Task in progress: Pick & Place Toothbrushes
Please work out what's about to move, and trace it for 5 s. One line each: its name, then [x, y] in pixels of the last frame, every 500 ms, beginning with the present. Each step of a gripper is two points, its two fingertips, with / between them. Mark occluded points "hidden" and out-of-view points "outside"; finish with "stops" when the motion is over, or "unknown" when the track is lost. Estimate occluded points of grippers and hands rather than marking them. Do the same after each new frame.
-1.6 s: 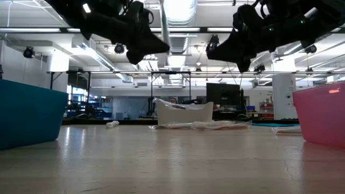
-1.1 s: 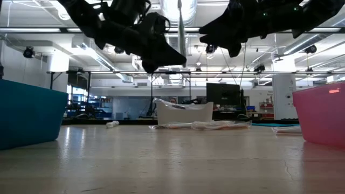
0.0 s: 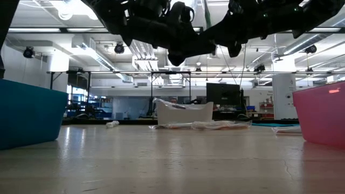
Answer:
wrapped green toothbrush: [208, 24] [231, 25] [286, 21] [327, 12] [336, 34] hidden hidden hidden hidden hidden hidden
robot's left gripper: [212, 51]/[212, 49] [181, 77]/[182, 70] [161, 81]/[164, 80] [161, 81]/[164, 80] [162, 80]/[166, 79] [163, 79]/[167, 78] [164, 79]/[168, 78] [166, 78]/[170, 76] stops
robot's right gripper: [199, 38]/[200, 38] [212, 43]/[212, 43] [269, 36]/[268, 37] outside outside outside outside outside outside outside outside

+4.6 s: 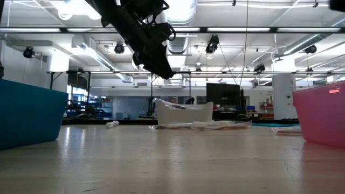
wrapped orange toothbrush: [221, 126] [221, 126] [221, 126] [221, 126] [221, 126] [221, 126] [221, 126] [219, 125] [211, 120] [193, 99] [191, 86]
robot's left gripper: [166, 77]/[170, 76] [168, 76]/[172, 74] [186, 66]/[191, 63] [188, 82]/[193, 80] [191, 100]/[197, 100] [199, 120]/[207, 118] [194, 127]/[203, 124] [196, 128]/[199, 127] [178, 124]/[179, 124] [151, 88]/[151, 88] [165, 58]/[164, 58]
robot's right gripper: outside outside [241, 36]/[241, 36] [223, 63]/[223, 63] [219, 52]/[219, 52] [220, 50]/[220, 50] [220, 50]/[220, 51] [220, 50]/[220, 51] [221, 53]/[221, 53] [222, 55]/[222, 55] [222, 52]/[222, 52]

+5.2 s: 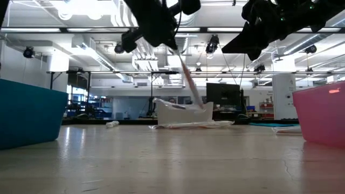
wrapped orange toothbrush: [190, 81] [197, 74] [207, 57] [208, 54] [208, 54] [210, 52] [215, 52] [220, 52] [224, 36] [228, 20] [230, 10]
robot's left gripper: [173, 48]/[173, 48] [179, 43]/[179, 43] [186, 30]/[186, 30] [187, 28]/[187, 28] [190, 28]/[187, 31] [184, 25]/[182, 34] [164, 60]/[164, 65] [171, 85]/[173, 89] [205, 68]/[208, 67] [210, 31]/[211, 28] [211, 1]/outside
robot's right gripper: [222, 52]/[222, 52] [222, 49]/[221, 53] [208, 62]/[210, 67] [204, 64]/[206, 67] [205, 66]/[205, 67] [212, 63]/[212, 64] [222, 66]/[222, 66] [221, 65]/[221, 65] [213, 47]/[213, 48] [220, 25]/[219, 26] [220, 20]/[220, 21]

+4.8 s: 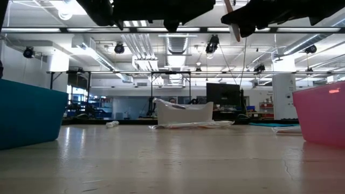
wrapped orange toothbrush: [231, 11] [229, 8] [224, 8] [217, 8] [217, 8] [217, 10] [195, 20] [136, 22] [60, 15] [27, 25] [20, 49]
robot's left gripper: [210, 8]/[212, 3] outside outside outside outside outside [212, 3]/[213, 2] [151, 17]/[151, 15] [84, 4]/[83, 0] [18, 37]/[14, 34] outside
robot's right gripper: [222, 21]/[221, 21] [220, 17]/[219, 18] [215, 16]/[215, 16] [207, 16]/[207, 16] [207, 16]/[207, 16] [207, 16]/[207, 17] [218, 18]/[215, 24] [233, 51]/[235, 55] [230, 60]/[234, 63] [227, 63]/[231, 65] [227, 63]/[231, 65]

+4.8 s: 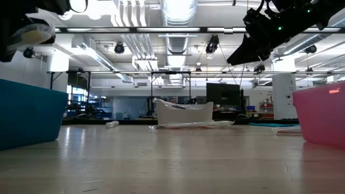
wrapped orange toothbrush: [24, 38] [14, 66] hidden hidden hidden hidden hidden hidden hidden hidden hidden
robot's left gripper: [2, 57]/outside outside outside [12, 74]/outside [122, 26]/[125, 25] [125, 64]/[131, 63] [122, 69]/[128, 69] stops
robot's right gripper: [227, 62]/[231, 65] [227, 63]/[231, 65] [228, 63]/[231, 65] [227, 62]/[231, 64] [224, 56]/[228, 60] [224, 56]/[227, 60] [213, 70]/[215, 72] [207, 98]/[207, 97] [202, 115]/[203, 113] [204, 123]/[205, 122] [206, 131]/[206, 129]

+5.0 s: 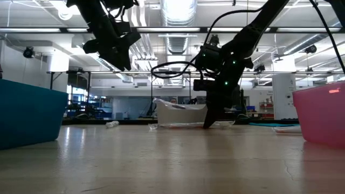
wrapped orange toothbrush: [190, 126] [195, 126] [199, 126] [203, 126] [205, 126] [207, 126] [209, 125] [211, 121] [204, 89] [192, 71] [181, 52]
robot's left gripper: [123, 69]/[129, 68] [123, 69]/[129, 68] [123, 69]/[129, 68] [123, 69]/[129, 68] [123, 69]/[129, 68] [123, 69]/[129, 68] [123, 69]/[129, 68] [125, 72]/[131, 70] [135, 67]/[140, 62] [145, 56]/[150, 47] [161, 58]/[166, 45]
robot's right gripper: [206, 131]/[206, 129] [211, 127]/[211, 127] [207, 114]/[206, 114] [206, 116]/[205, 115] [209, 121]/[209, 120] [218, 131]/[218, 130] [221, 132]/[221, 132] [221, 120]/[221, 120] [221, 89]/[221, 89] [202, 64]/[202, 64] [198, 54]/[198, 54]

